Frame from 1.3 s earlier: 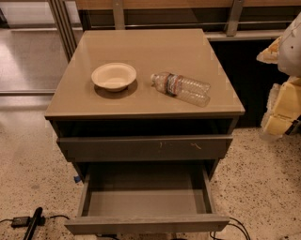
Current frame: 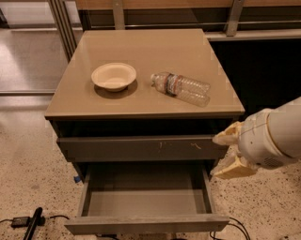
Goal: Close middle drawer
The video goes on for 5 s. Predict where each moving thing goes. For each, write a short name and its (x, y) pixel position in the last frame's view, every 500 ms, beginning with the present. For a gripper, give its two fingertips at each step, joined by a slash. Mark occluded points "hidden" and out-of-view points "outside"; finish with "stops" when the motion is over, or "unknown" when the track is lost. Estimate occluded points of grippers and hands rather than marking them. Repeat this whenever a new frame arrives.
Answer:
robot gripper: (213, 140)/(211, 173) (209, 167)/(208, 173) (209, 168)/(208, 173) (204, 186)/(203, 191) (198, 203)/(198, 209) (197, 206)/(196, 213) (194, 211)/(193, 217) (189, 216)/(188, 221) (187, 218)/(185, 224) (183, 226)/(182, 231) (182, 229)/(182, 234)

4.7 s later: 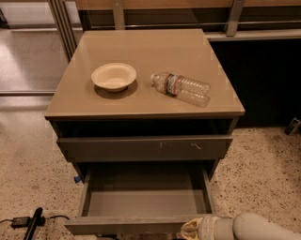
gray middle drawer: (147, 195) (147, 195) (147, 195) (147, 194) (147, 192) (147, 187) (147, 179) (147, 170) (147, 167) (146, 163) (146, 157)
robot gripper: (182, 228)/(181, 233) (182, 229)/(182, 234) (183, 230)/(182, 235) (183, 229)/(183, 237) (181, 224)/(183, 238) (179, 217)/(182, 237) (175, 208)/(176, 228) (171, 199)/(171, 219) (173, 187)/(173, 232) (172, 183)/(175, 231) (168, 178)/(169, 220)

